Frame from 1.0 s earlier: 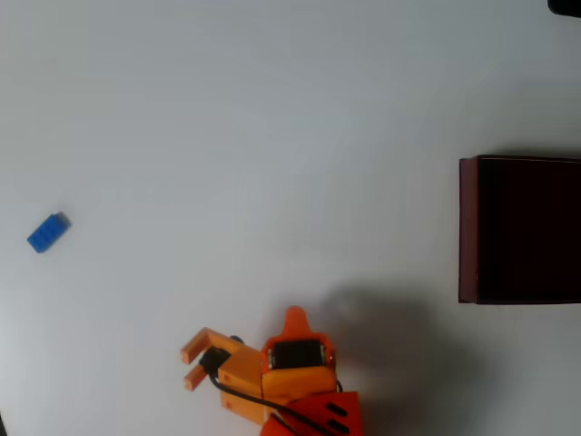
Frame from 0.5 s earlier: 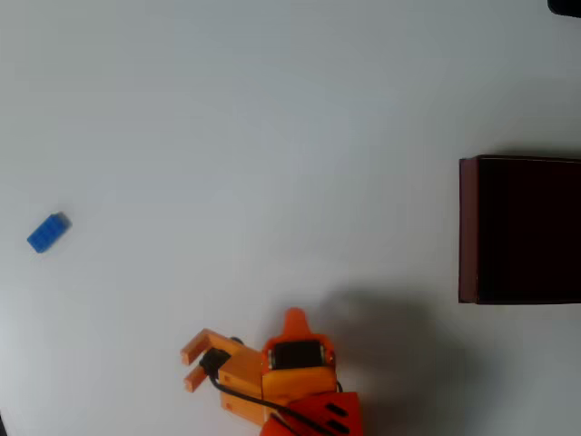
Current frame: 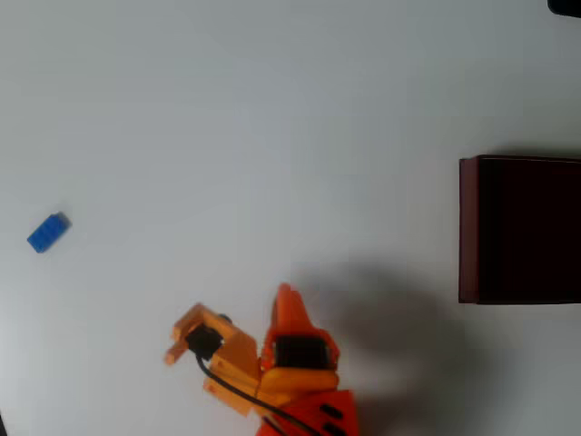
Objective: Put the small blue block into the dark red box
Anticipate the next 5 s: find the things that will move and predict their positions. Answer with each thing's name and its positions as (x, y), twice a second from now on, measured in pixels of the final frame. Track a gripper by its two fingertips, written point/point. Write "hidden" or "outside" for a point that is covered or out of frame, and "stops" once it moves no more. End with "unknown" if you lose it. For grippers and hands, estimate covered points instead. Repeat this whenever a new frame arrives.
gripper: (289, 294)/(290, 290) (280, 319)/(287, 318) (212, 334)/(245, 348) (133, 322)/(166, 343) (74, 275)/(108, 295) (36, 244)/(72, 266) (20, 230)/(55, 254) (32, 222)/(64, 246) (31, 223)/(62, 247) (31, 216)/(56, 236) (36, 209)/(45, 214)

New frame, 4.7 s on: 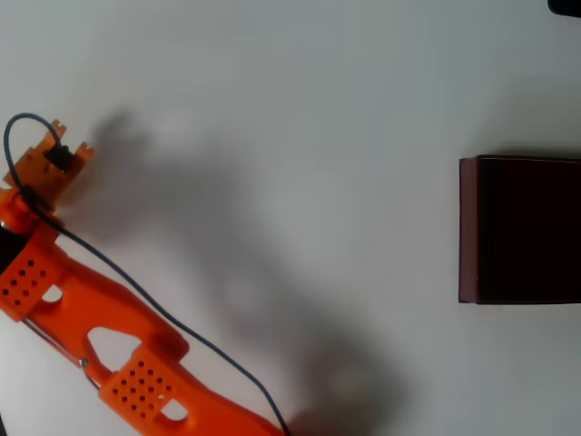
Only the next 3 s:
gripper: (32, 213)/(40, 218) (66, 210)/(75, 214) (259, 215)/(270, 218) (490, 200)/(501, 198) (533, 234)/(545, 231) (506, 234)/(529, 225) (350, 265)/(350, 265)

